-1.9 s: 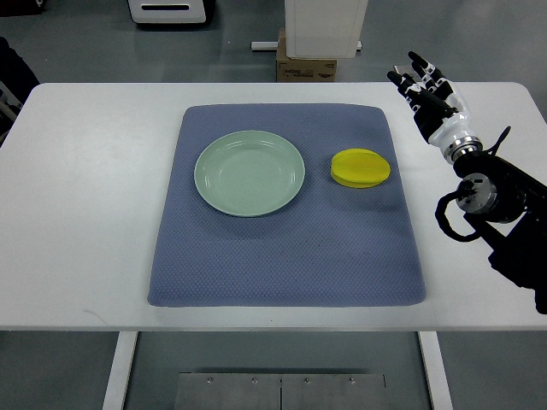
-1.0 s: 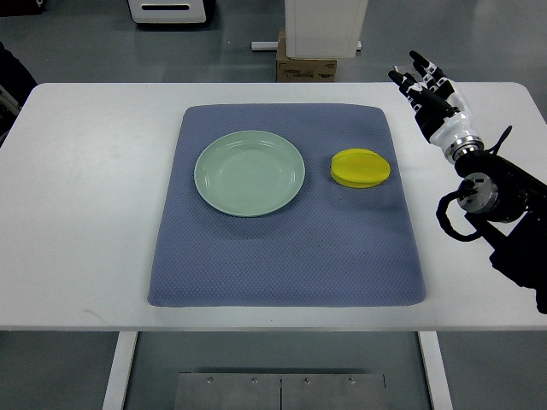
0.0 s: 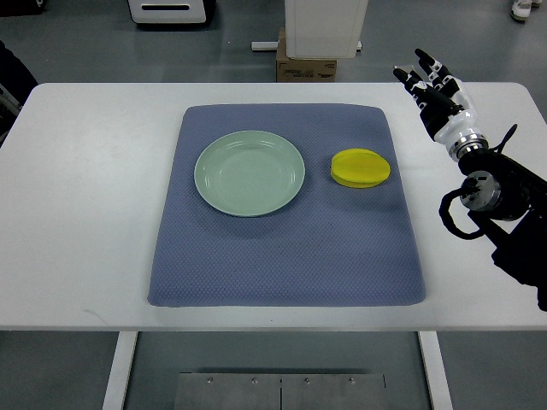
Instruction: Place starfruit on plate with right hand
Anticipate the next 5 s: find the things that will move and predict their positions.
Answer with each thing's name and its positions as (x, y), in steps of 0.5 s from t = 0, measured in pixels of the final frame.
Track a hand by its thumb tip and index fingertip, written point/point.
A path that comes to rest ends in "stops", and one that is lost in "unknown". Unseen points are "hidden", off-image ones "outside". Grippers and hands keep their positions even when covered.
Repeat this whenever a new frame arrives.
right robot hand: (396, 71)/(417, 50) (421, 78)/(445, 59) (430, 77)/(457, 58) (399, 84)/(424, 54) (364, 110)/(381, 67) (343, 152)/(346, 100) (343, 169)/(333, 117) (348, 191)/(332, 142) (347, 195)/(331, 148) (348, 193)/(332, 150) (354, 192)/(339, 152)

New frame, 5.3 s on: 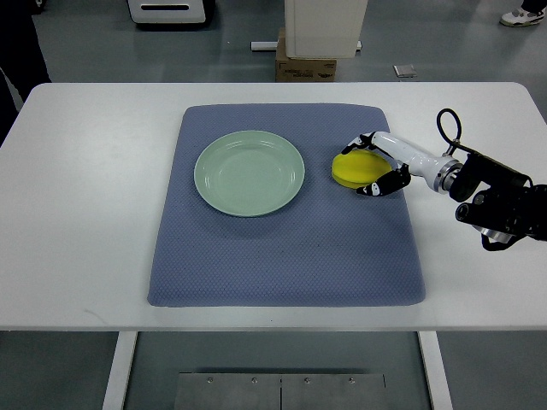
yellow starfruit: (362, 169) (358, 167) (355, 154) (353, 128) (333, 115) (287, 129) (264, 146) (274, 153) (274, 154) (270, 164) (265, 173)
right robot hand: (358, 191)/(343, 153) (351, 181)/(339, 149) (348, 168)/(336, 134) (346, 143)/(335, 106) (326, 131)/(316, 93) (281, 144)/(269, 107) (258, 161)/(246, 124) (268, 167)/(258, 131) (268, 167)/(258, 132) (268, 171)/(259, 130) (267, 169)/(260, 121)

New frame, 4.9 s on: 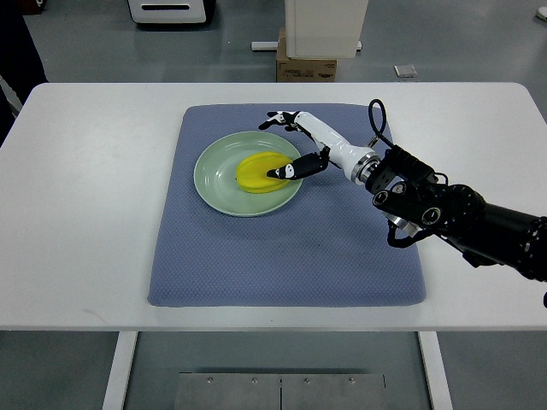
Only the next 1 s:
right robot hand: (268, 173)/(260, 127) (263, 150)/(259, 99) (317, 133)/(324, 86)

